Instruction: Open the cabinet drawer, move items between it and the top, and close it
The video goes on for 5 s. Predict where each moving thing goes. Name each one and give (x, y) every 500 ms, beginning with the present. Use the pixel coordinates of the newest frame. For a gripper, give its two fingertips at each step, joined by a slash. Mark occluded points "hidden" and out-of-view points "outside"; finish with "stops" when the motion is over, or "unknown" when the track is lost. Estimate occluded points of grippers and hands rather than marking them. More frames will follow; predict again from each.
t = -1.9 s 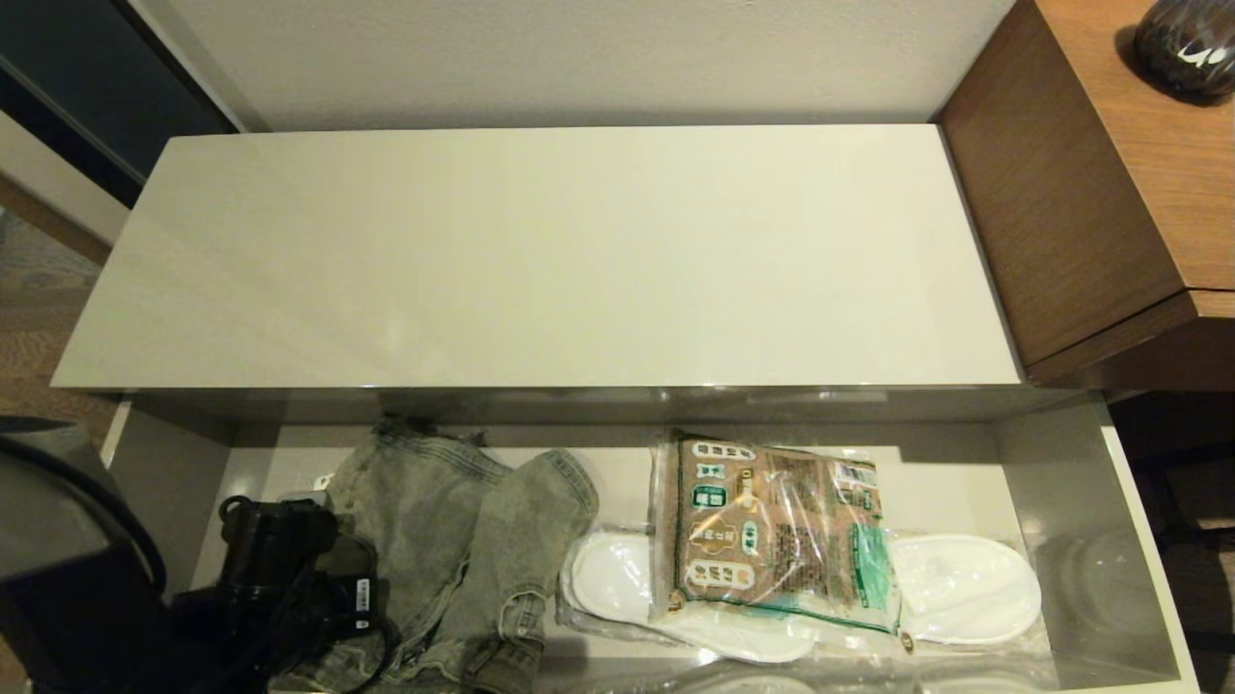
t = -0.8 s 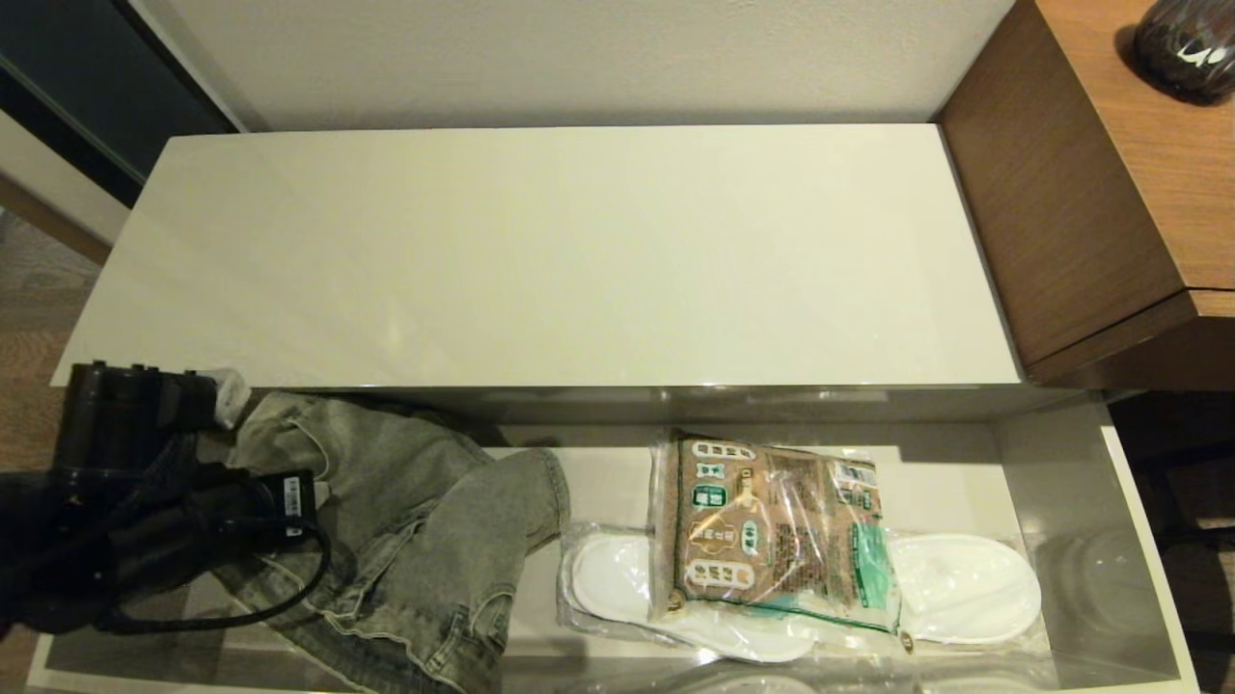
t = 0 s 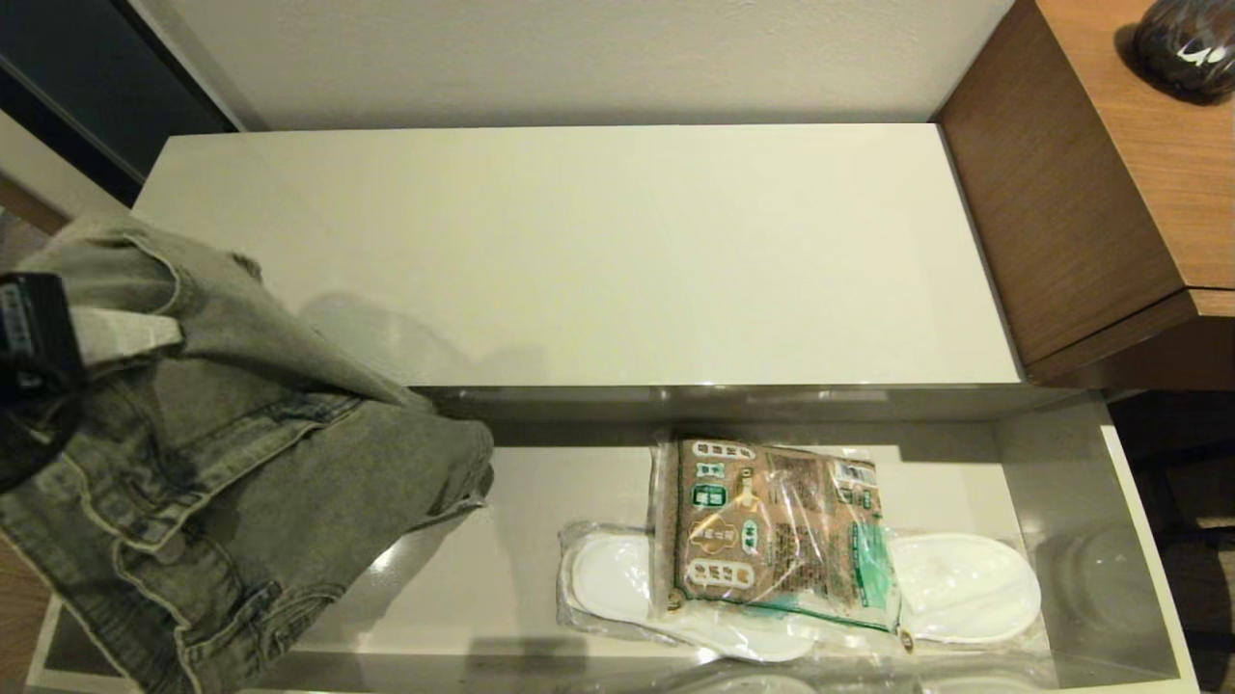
grey-green denim shorts: (222, 443) (187, 312) (241, 227) (379, 209) (425, 220) (420, 220) (415, 220) (404, 222) (394, 224) stops
robot's left gripper: (120, 334)/(188, 320) outside (60, 35)/outside (275, 102)/(327, 82) (345, 166)/(391, 156) (336, 183)/(408, 169) (305, 148)/(401, 127) (220, 110)/(344, 78) (115, 223)/(200, 211) outside outside

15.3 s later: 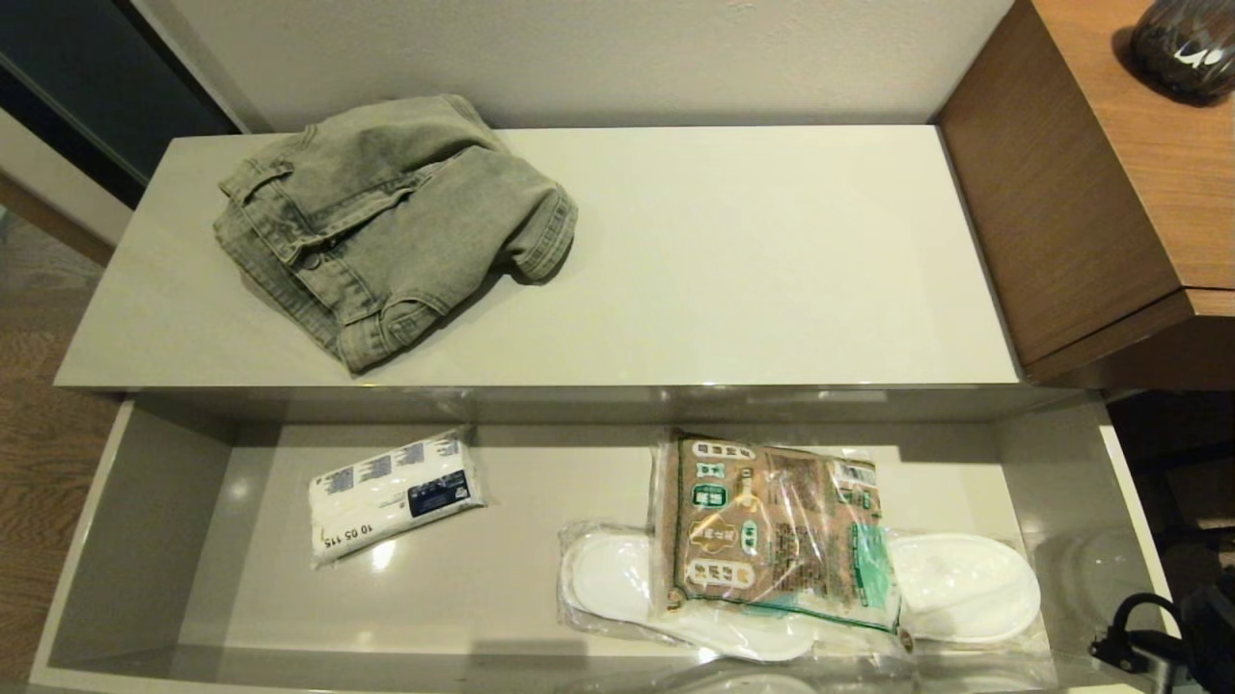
glossy white cabinet drawer: (614, 547) (614, 547) (613, 542) (612, 500) (611, 458) (610, 428) stops
robot's right gripper: outside outside outside (933, 665)/(936, 666) (912, 516)/(915, 517) (956, 420)/(958, 421) (968, 415)/(971, 416) (1044, 395)/(1047, 396) outside outside outside

